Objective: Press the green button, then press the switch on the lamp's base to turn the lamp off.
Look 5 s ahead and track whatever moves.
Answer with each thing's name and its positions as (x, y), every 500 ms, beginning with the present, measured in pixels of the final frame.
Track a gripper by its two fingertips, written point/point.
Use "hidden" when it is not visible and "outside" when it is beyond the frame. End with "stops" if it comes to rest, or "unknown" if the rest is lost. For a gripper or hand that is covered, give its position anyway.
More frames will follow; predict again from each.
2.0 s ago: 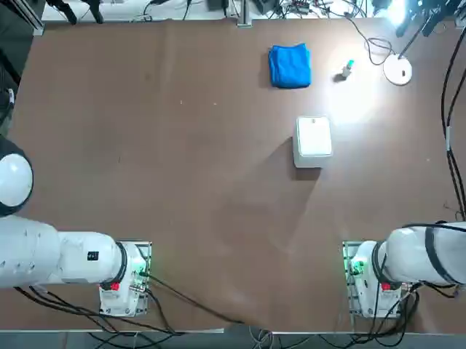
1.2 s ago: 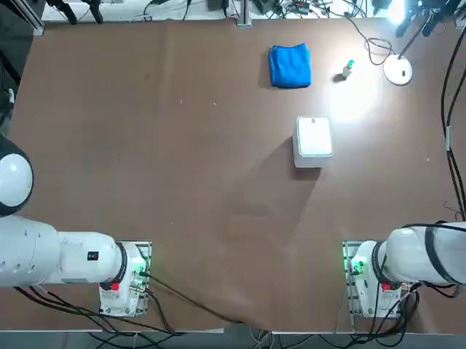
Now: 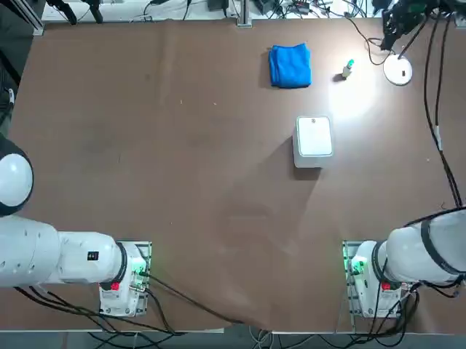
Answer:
right gripper: (383, 49)/(387, 50) (363, 53)/(366, 54) (352, 51)/(356, 52) (351, 56)/(354, 57) (349, 61)/(352, 62) (348, 64)/(351, 64) (349, 61)/(352, 62) (355, 48)/(358, 49) (381, 52)/(384, 52) (415, 66)/(419, 68) (414, 84)/(417, 85)

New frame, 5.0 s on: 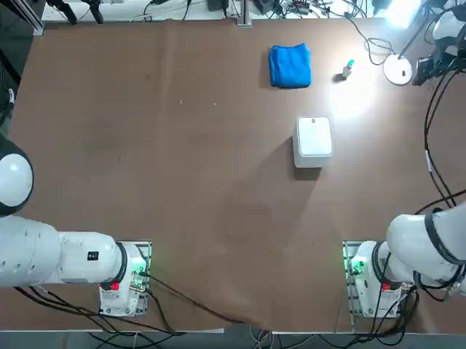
right gripper: (414, 84)/(417, 85) (408, 81)/(411, 83) (403, 79)/(406, 81) (403, 78)/(406, 79) (401, 75)/(404, 76) (401, 74)/(404, 76) (401, 74)/(404, 76) (407, 78)/(411, 80) (415, 84)/(420, 85) (419, 79)/(428, 81) (409, 49)/(428, 51)

